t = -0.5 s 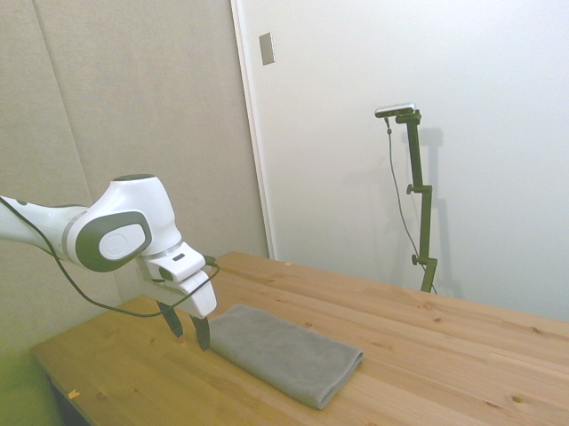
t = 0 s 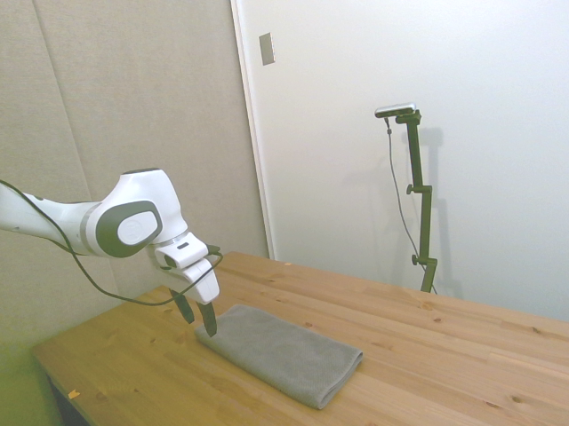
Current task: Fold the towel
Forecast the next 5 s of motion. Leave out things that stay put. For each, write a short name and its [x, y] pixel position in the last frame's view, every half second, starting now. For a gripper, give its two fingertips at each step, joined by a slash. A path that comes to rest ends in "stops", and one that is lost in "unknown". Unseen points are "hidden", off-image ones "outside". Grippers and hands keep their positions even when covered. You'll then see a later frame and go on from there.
gray towel: [281, 353] [281, 353] [281, 353] [281, 353] [282, 354] [283, 355] [285, 355] [286, 354] [294, 357] [301, 359] [309, 364]
robot gripper: [191, 322]/[212, 336] [199, 320]/[218, 331] [208, 319]/[223, 325] [216, 317]/[229, 319] [222, 321]/[236, 323] [226, 325]/[239, 328] [231, 324]/[237, 327] [241, 322]/[244, 324] [262, 327]/[266, 329] [284, 332]/[288, 335] [305, 343]/[310, 346]

